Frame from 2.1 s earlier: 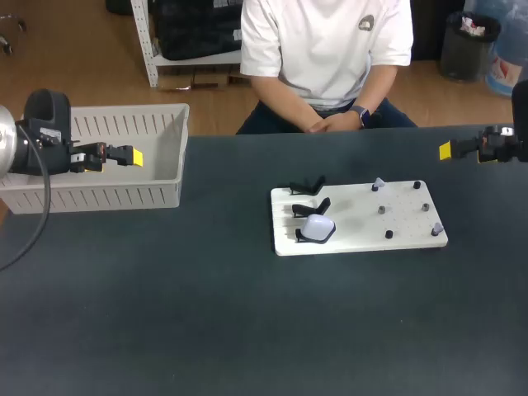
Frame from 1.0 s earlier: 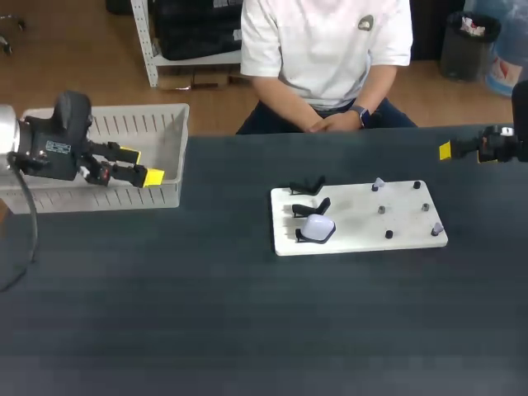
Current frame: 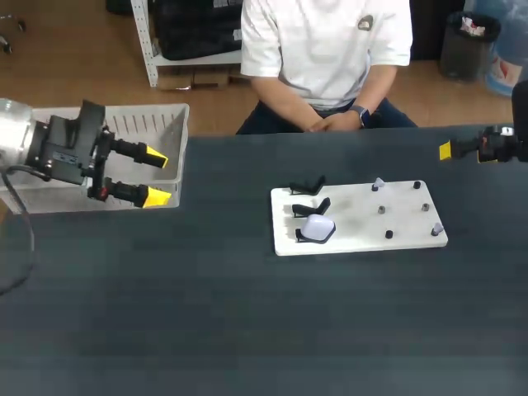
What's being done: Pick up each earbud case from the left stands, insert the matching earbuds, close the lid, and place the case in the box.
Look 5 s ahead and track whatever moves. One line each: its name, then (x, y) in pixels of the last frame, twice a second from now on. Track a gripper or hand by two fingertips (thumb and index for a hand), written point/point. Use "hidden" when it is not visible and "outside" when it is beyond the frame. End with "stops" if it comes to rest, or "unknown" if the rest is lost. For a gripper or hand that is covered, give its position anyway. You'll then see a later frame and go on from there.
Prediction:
lavender earbud case: (318, 228) (318, 228) (318, 228) (318, 228) (318, 228) (318, 228) (318, 228) (318, 227) (318, 226) (318, 224) (314, 209)
robot's left gripper: (164, 162)/(166, 196) (206, 176)/(214, 214) (247, 194)/(255, 233) (260, 198)/(269, 236) (283, 206)/(290, 245) (304, 210)/(311, 246) (309, 215)/(314, 247) (313, 220)/(317, 243) (319, 224)/(321, 239) (319, 227)/(321, 236) (315, 210)/(317, 219)

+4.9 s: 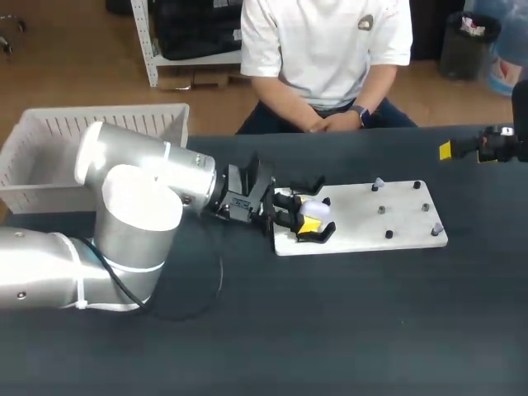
lavender earbud case: (314, 214) (315, 191) (341, 167) (357, 168) (364, 168) (356, 165) (342, 160) (344, 157) stops
robot's left gripper: (316, 215)/(318, 224) (318, 190)/(319, 200) (343, 167)/(345, 176) (367, 164)/(369, 175) (369, 170)/(371, 180) (365, 171)/(366, 181) (348, 163)/(349, 172) (350, 159)/(352, 168) stops
robot's right gripper: (444, 155)/(480, 158) (420, 164)/(454, 163) (391, 179)/(424, 173) (377, 181)/(410, 175) (377, 175)/(409, 169) (385, 160)/(418, 151) (423, 186)/(458, 172) (441, 204)/(482, 190) (439, 205)/(484, 190) (438, 228)/(485, 210) (427, 242)/(473, 219)

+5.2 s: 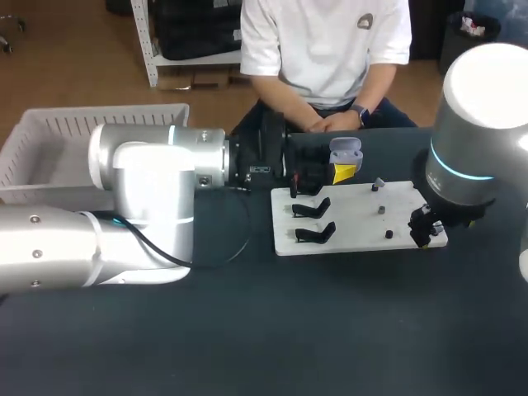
lavender earbud: (437, 229) (437, 229) (437, 229) (437, 229) hidden hidden (455, 193) (444, 188) (425, 180) (410, 174) (392, 158)
robot's right gripper: (426, 243)/(467, 223) (433, 239)/(455, 228) (436, 238)/(453, 230) (435, 235)/(448, 228) (438, 234)/(445, 230) (443, 221)/(451, 218) (445, 199)/(455, 196) (449, 194)/(459, 192) (420, 184)/(431, 186) (411, 178)/(421, 182) (391, 163)/(400, 168)

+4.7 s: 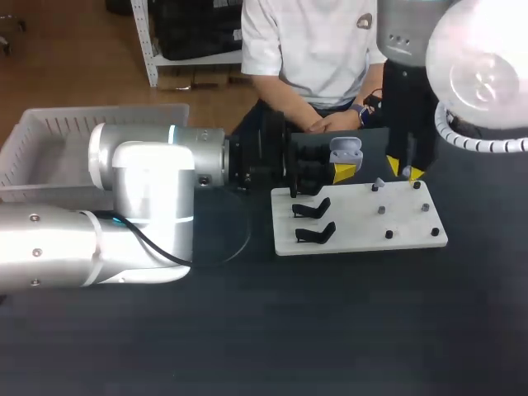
lavender earbud: (407, 172) (382, 148) (361, 141) (357, 143) (354, 146) (352, 148) (351, 150) stops
robot's right gripper: (406, 176)/(416, 180) (380, 152)/(390, 157) (360, 142)/(369, 147) (352, 144)/(361, 147) (353, 146)/(362, 150) (352, 148)/(361, 151) (351, 151)/(360, 155) (351, 153)/(360, 157) (346, 151)/(363, 158) (345, 143)/(375, 151) (360, 154)/(421, 166)

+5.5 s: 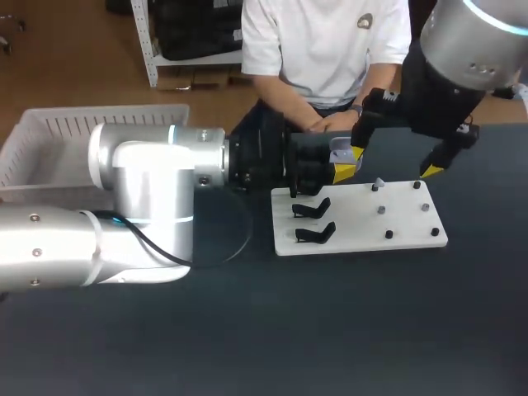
hand on the right: (310, 129)/(318, 133) (310, 129)/(318, 133) (310, 129)/(318, 133) (310, 129)/(318, 133) (310, 129)/(318, 133) (310, 129)/(318, 133) (310, 129)/(318, 133) (310, 129)/(318, 133) (310, 129)/(318, 133) (310, 129)/(318, 133) (327, 83)/(331, 89)
robot's right gripper: (362, 157)/(423, 172) (386, 160)/(440, 174) (397, 167)/(446, 180) (373, 173)/(417, 184) (366, 179)/(405, 190) (366, 182)/(396, 190) (367, 186)/(388, 192) (368, 188)/(387, 194) (372, 188)/(388, 192) stops

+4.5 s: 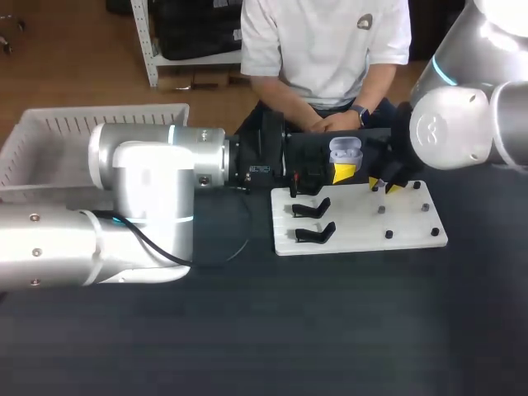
lavender earbud: (379, 183) (379, 182) (379, 182) (393, 173) hidden hidden hidden hidden hidden hidden hidden
hand on the left: (332, 120)/(339, 127) (335, 125)/(338, 131) (338, 129)/(337, 135) (338, 130)/(337, 136) (338, 130)/(337, 136) (337, 128)/(337, 135) (334, 125)/(337, 132) stops
hand on the right: (310, 129)/(318, 133) (327, 83)/(331, 89) (345, 37)/(343, 44) outside outside outside (312, 121)/(315, 129) (304, 130)/(316, 133) stops
robot's right gripper: (374, 188)/(387, 192) (375, 189)/(385, 193) (375, 189)/(383, 191) (385, 180)/(393, 182) (398, 168)/(407, 167) (372, 151)/(381, 149) (345, 150)/(353, 147) (343, 151)/(351, 148) (343, 154)/(351, 151) stops

